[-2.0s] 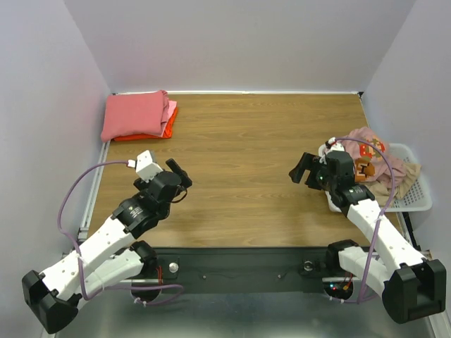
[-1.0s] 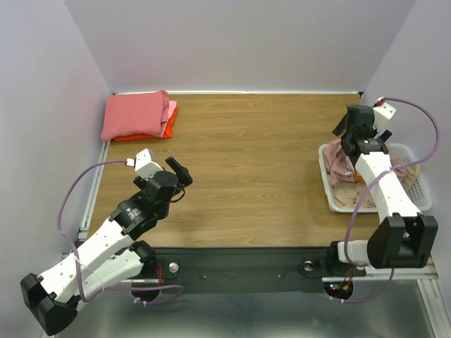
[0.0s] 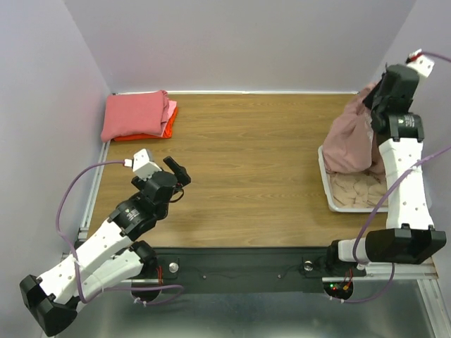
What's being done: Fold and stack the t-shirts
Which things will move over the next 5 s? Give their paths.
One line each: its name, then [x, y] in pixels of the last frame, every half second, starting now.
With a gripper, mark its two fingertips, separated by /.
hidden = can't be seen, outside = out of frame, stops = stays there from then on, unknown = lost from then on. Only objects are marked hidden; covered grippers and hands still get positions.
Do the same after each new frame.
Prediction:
pink t-shirt with pixel-art print: [358, 138] [300, 83] [219, 141] [216, 170] [216, 175] [216, 175] [216, 175] [216, 175] [216, 175] [224, 156] [215, 148]
robot's left gripper: [162, 180]/[183, 168] [159, 182]/[179, 168] [155, 190]/[173, 174] [163, 197]/[181, 181] [164, 213]/[180, 197] [180, 198]/[180, 198] [178, 192]/[178, 192] [178, 195]/[178, 195] [174, 196]/[174, 196] [151, 155]/[151, 155] [99, 142]/[99, 142]
robot's right gripper: [377, 93]/[377, 93] [287, 30]/[287, 30] [269, 102]/[287, 103] [267, 137]/[289, 136] [228, 189]/[248, 181] [231, 179]/[253, 175] [228, 164]/[250, 162] [213, 170]/[231, 162] [228, 153]/[228, 153] [303, 97]/[303, 97] [362, 82]/[362, 82]

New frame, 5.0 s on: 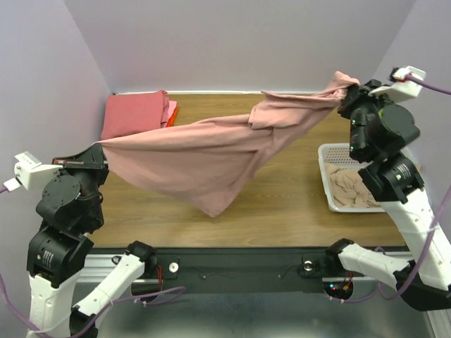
pink t-shirt with pixel-art print: [215, 148] [221, 152] [215, 168] [213, 172] [215, 172] [215, 172] [215, 172] [218, 170] [225, 164] [233, 156] [240, 162]
robot's left gripper: [100, 142]/[100, 142] [97, 145]/[97, 145] [107, 133]/[107, 133] [147, 136]/[147, 136] [145, 127]/[162, 113] [174, 199]/[193, 186] [181, 227]/[200, 212] [183, 225]/[194, 215] [188, 205]/[188, 205] [155, 130]/[155, 130] [99, 125]/[99, 125]
robot's right gripper: [356, 81]/[356, 81] [358, 87]/[358, 87] [345, 111]/[345, 111] [298, 141]/[298, 141] [289, 124]/[311, 129] [237, 148]/[257, 141] [235, 154]/[249, 148] [252, 146]/[252, 146] [288, 123]/[288, 123] [342, 80]/[342, 80] [413, 77]/[413, 77]

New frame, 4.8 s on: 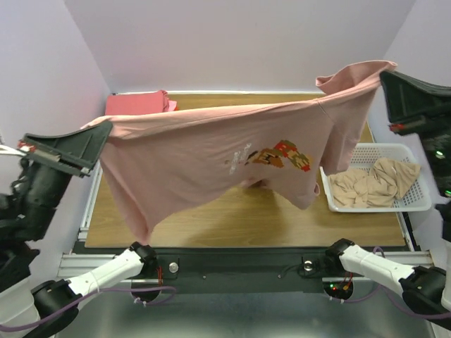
pink t-shirt with pixel-art print: [237, 151] [244, 175] [237, 186] [235, 189] [237, 192] [237, 191] [239, 183] [242, 171] stops
robot's left gripper: [115, 118]/[115, 118] [95, 126]/[95, 126] [158, 107]/[159, 106] [173, 122]/[191, 109] [170, 155]/[188, 143] [169, 167]/[187, 156] [171, 165]/[189, 155] [173, 157]/[191, 147] [159, 157]/[178, 143] [148, 213]/[163, 196] [156, 205]/[156, 205]
robot's right gripper: [386, 63]/[386, 63] [413, 86]/[413, 86] [291, 73]/[291, 73] [265, 107]/[287, 106] [273, 136]/[295, 138] [270, 142]/[291, 144] [270, 125]/[290, 127] [268, 110]/[286, 112] [270, 110]/[291, 111] [268, 147]/[291, 149] [273, 167]/[296, 171]

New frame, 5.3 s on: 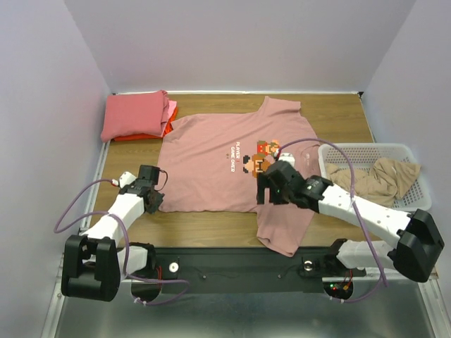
pink t-shirt with pixel-art print: [242, 168] [242, 168] [242, 168] [243, 169] [243, 170] [243, 166] [243, 160] [243, 154] [242, 150] stops
robot's left gripper: [156, 205]/[156, 205] [156, 202]/[156, 202] [156, 203]/[156, 203] [155, 202]/[155, 202] [155, 202]/[155, 202] [159, 195]/[159, 195] [162, 180]/[162, 180] [162, 169]/[162, 169] [159, 160]/[159, 160] [157, 167]/[164, 156] [148, 161]/[161, 143]
robot's right gripper: [259, 196]/[283, 195] [283, 235]/[307, 237] [280, 250]/[298, 250] [292, 248]/[292, 248] [297, 246]/[297, 246] [289, 221]/[289, 221] [290, 185]/[290, 185] [293, 165]/[293, 165] [297, 153]/[297, 153] [294, 151]/[296, 151] [275, 145]/[296, 151]

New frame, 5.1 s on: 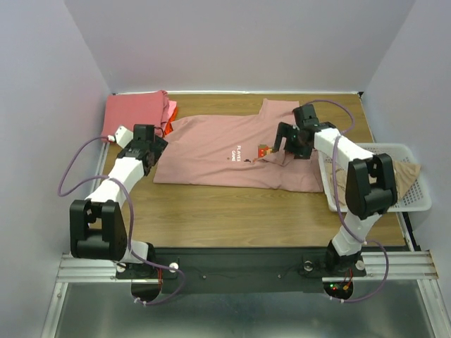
pink t-shirt with pixel-art print: [242, 149] [242, 148] [242, 147] [242, 146] [242, 146] [241, 149] [240, 163] [241, 176] stops
robot's left gripper: [148, 165]/[161, 147] [152, 178]/[165, 160] [151, 178]/[164, 160] [150, 179]/[164, 161] [164, 169]/[179, 153] [175, 171]/[191, 158] [171, 195]/[187, 180] [168, 215]/[183, 197] [158, 182]/[174, 164] [160, 146]/[177, 132] [168, 144]/[183, 133]
robot's right gripper: [274, 151]/[295, 157] [269, 158]/[289, 164] [262, 147]/[281, 153] [254, 118]/[271, 125] [270, 150]/[290, 156] [270, 171]/[290, 177] [279, 197]/[298, 205] [282, 208]/[301, 218] [280, 175]/[299, 183] [270, 143]/[291, 151] [268, 129]/[289, 135]

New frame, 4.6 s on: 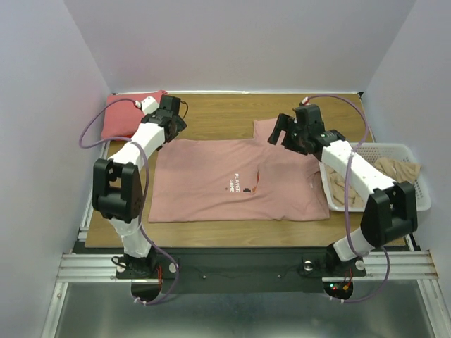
pink t-shirt with pixel-art print: [241, 176] [241, 176] [241, 176] [241, 176] [241, 176] [241, 176] [241, 177] [241, 182] [240, 188] [239, 192] [239, 196]
robot's left gripper: [161, 143]/[178, 129] [169, 144]/[184, 134] [170, 146]/[182, 138] [174, 144]/[176, 143] [175, 144]/[175, 144] [175, 145]/[175, 145] [175, 149]/[175, 149] [174, 156]/[174, 156] [172, 165]/[172, 165] [169, 181]/[169, 181] [166, 187]/[166, 187]
robot's right gripper: [270, 140]/[291, 147] [268, 129]/[289, 134] [272, 124]/[293, 130] [275, 114]/[296, 119] [272, 114]/[292, 115] [277, 117]/[285, 117] [283, 121]/[283, 121] [291, 135]/[291, 135] [297, 149]/[297, 149] [301, 162]/[301, 162] [302, 173]/[302, 173]

